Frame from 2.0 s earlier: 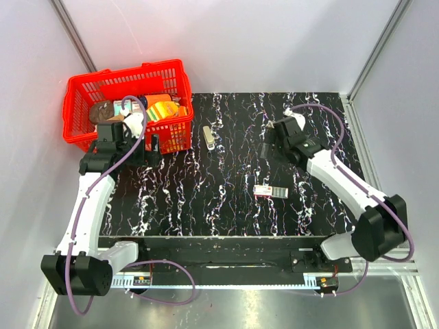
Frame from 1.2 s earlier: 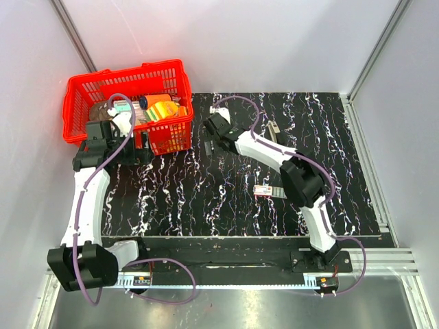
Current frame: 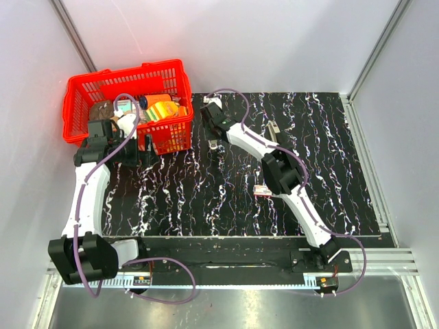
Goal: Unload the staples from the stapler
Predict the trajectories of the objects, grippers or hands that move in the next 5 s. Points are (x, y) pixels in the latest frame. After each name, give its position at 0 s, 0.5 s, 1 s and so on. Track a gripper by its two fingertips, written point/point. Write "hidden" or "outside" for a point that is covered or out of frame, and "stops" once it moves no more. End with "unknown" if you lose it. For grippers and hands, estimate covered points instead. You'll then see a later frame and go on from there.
small beige stapler: (212, 137) (213, 163) (203, 176) (191, 171) (186, 169) (183, 170) (183, 172) (186, 176) (194, 182) (199, 186) (199, 184)
left gripper: (154, 164)/(156, 158) (151, 173)/(157, 166) (154, 192)/(165, 184) (159, 200)/(173, 192) (161, 201)/(176, 195) (164, 197)/(177, 194) (167, 192)/(173, 189) (169, 185)/(172, 181) (178, 184)/(181, 180) (185, 185)/(187, 180) (185, 185)/(187, 180)
right gripper: (208, 140)/(217, 138) (208, 163)/(218, 163) (203, 177)/(211, 179) (195, 172)/(201, 178) (189, 169)/(195, 175) (185, 169)/(192, 175) (185, 171)/(192, 178) (187, 180)/(194, 185) (194, 187)/(201, 192) (203, 191)/(209, 196) (203, 191)/(210, 194)

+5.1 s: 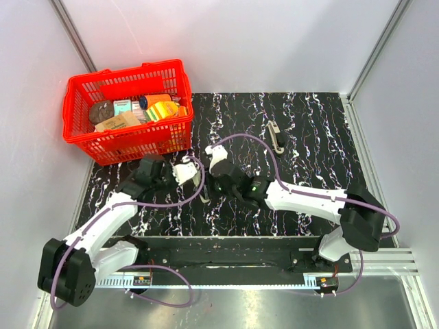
small beige stapler: (199, 184) (201, 181) (198, 187) (193, 192) stops
left gripper: (185, 185)/(187, 180) (168, 183)/(179, 173) (154, 175)/(167, 164) (152, 176)/(165, 165) (151, 176)/(164, 165) (152, 179)/(165, 168) (156, 182)/(169, 172) (160, 186)/(174, 176) (164, 189)/(179, 180) (166, 190)/(180, 181) (171, 191)/(185, 182)
right gripper: (203, 191)/(210, 194) (199, 186)/(209, 187) (192, 190)/(203, 189) (187, 194)/(200, 192) (181, 198)/(199, 194) (200, 180)/(221, 177) (256, 132)/(273, 133) (268, 129)/(285, 129) (268, 133)/(285, 133) (271, 137)/(283, 137) (269, 140)/(278, 141)

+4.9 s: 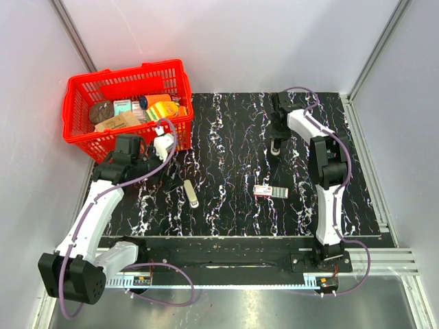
black and beige stapler: (276, 138) (250, 150) (232, 152) (221, 153) (218, 153) (220, 155) (224, 161) (231, 166) (234, 177) (237, 183) (234, 185)
silver staple strip: hidden hidden hidden hidden hidden hidden hidden hidden hidden (207, 210) (203, 221)
left gripper: (169, 191)/(183, 182) (186, 190)/(200, 182) (201, 185)/(217, 180) (205, 185)/(220, 181) (204, 183)/(218, 180) (205, 180)/(213, 176) (207, 179)/(211, 174) (214, 172)/(217, 167) (215, 174)/(217, 169) (215, 175)/(217, 171) (212, 174)/(214, 169)
right gripper: (272, 138)/(282, 138) (248, 150)/(257, 152) (232, 154)/(239, 159) (221, 156)/(228, 163) (217, 161)/(224, 167) (219, 169)/(225, 174) (226, 176)/(231, 181) (233, 183)/(238, 189) (237, 198)/(244, 203) (244, 206)/(250, 211) (246, 210)/(252, 214)

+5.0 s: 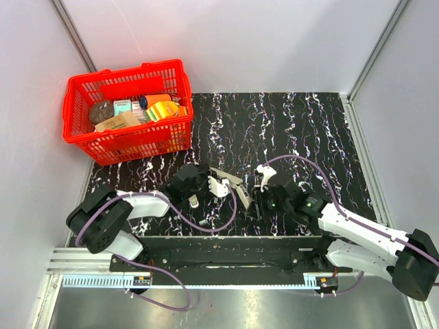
black and beige stapler: (234, 185) (233, 163) (234, 148) (243, 147) (241, 148) (241, 152) stops
left gripper: (211, 174)/(214, 169) (217, 169)/(219, 165) (218, 171)/(225, 167) (195, 175)/(205, 169) (187, 189)/(197, 185) (192, 205)/(202, 201) (196, 226)/(210, 219) (198, 229)/(212, 223) (198, 228)/(208, 222) (198, 225)/(204, 221) (203, 219)/(206, 216)
right gripper: (246, 210)/(252, 215) (235, 182)/(242, 186) (234, 161)/(243, 163) (242, 149)/(252, 149) (237, 146)/(248, 146) (236, 149)/(249, 148) (241, 147)/(257, 149) (256, 166)/(272, 167) (256, 165)/(272, 167) (257, 167)/(274, 169) (261, 173)/(278, 175)

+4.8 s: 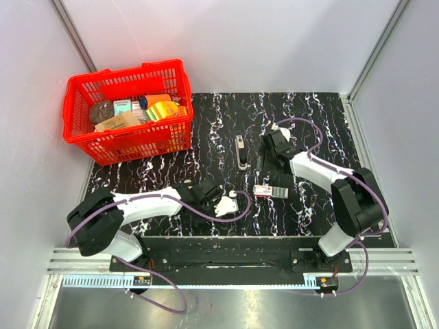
left gripper: (199, 223)/(202, 219) (208, 214)/(213, 211) (214, 190)/(219, 187) (220, 164)/(222, 160) (207, 196)/(216, 190) (201, 220)/(213, 213) (188, 201)/(200, 195) (195, 202)/(209, 193) (201, 217)/(221, 207) (201, 228)/(225, 217) (202, 230)/(225, 220)
right gripper: (259, 169)/(276, 171) (264, 179)/(281, 181) (266, 184)/(282, 189) (261, 158)/(271, 169) (259, 159)/(268, 169) (259, 163)/(268, 172) stops

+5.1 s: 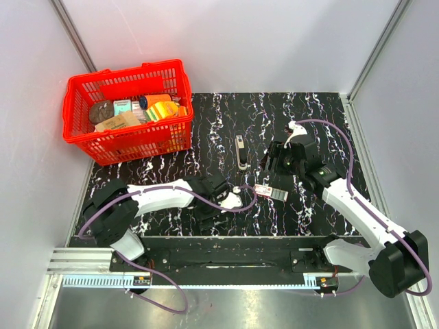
silver staple strip: (202, 220) (202, 220) hidden hidden hidden hidden hidden (224, 147) (226, 143) stops
left gripper: (202, 230)/(225, 220) (203, 228)/(222, 219) (203, 223)/(214, 218) (203, 222)/(208, 218) (203, 221)/(207, 218) (210, 207)/(215, 204) (217, 164)/(220, 161) (225, 143)/(226, 140) (227, 138)/(228, 135) stops
right gripper: (261, 164)/(270, 172) (261, 164)/(270, 172) (261, 164)/(270, 172) (262, 164)/(271, 172) (263, 163)/(271, 171) (262, 158)/(271, 166) (259, 150)/(269, 159) (248, 143)/(261, 154) (238, 142)/(250, 149) (229, 142)/(236, 146) (227, 142)/(230, 145)

